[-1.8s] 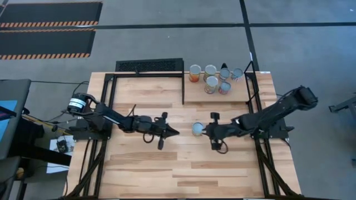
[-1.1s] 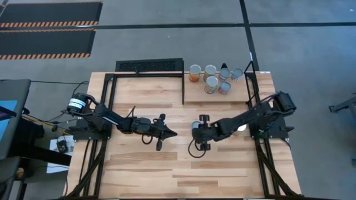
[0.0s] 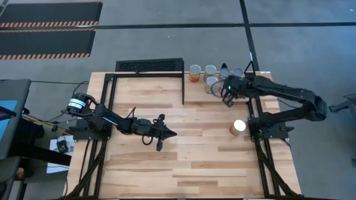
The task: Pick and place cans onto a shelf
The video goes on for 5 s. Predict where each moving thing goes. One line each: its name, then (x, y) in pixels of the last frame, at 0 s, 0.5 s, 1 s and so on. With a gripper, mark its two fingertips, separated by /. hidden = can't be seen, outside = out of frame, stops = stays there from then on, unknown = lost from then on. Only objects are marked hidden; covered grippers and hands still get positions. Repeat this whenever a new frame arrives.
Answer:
robot's right gripper: (231, 92)/(231, 92) (235, 88)/(235, 88) (234, 87)/(234, 86) (233, 85)/(233, 85) (232, 86)/(232, 86) (231, 86)/(233, 85) (234, 85)/(237, 83) (237, 110)/(237, 110) (238, 133)/(239, 130) (238, 131)/(240, 126) (239, 130)/(240, 127)

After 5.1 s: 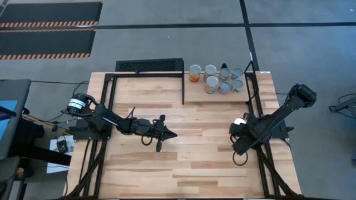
tall orange-labelled can: (238, 126) (224, 129) (213, 113) (201, 97) hidden hidden (194, 84) stops
robot's left gripper: (177, 136)/(177, 136) (177, 134)/(177, 134) (178, 134)/(178, 134) (178, 135)/(178, 135) (178, 135)/(178, 135) (178, 135)/(178, 135) (178, 135)/(178, 135) (178, 134)/(178, 134) (178, 121)/(178, 121) (174, 114)/(174, 114) (156, 106)/(156, 106)
robot's right gripper: (239, 129)/(240, 128) (228, 131)/(228, 131) (200, 102)/(200, 102) (196, 91)/(196, 91) (195, 88)/(195, 88) (194, 87)/(194, 85) (195, 85)/(195, 84) (195, 104)/(195, 104) (211, 107)/(211, 107) (225, 104)/(225, 104) (224, 106)/(224, 106)

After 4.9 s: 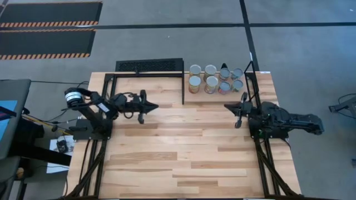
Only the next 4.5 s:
robot's left gripper: (159, 106)/(159, 106) (150, 106)/(150, 106) (141, 107)/(141, 107) (141, 117)/(141, 118) stops
robot's right gripper: (225, 105)/(225, 105) (224, 104)/(224, 104) (224, 102)/(224, 102) (225, 99)/(226, 98) stops

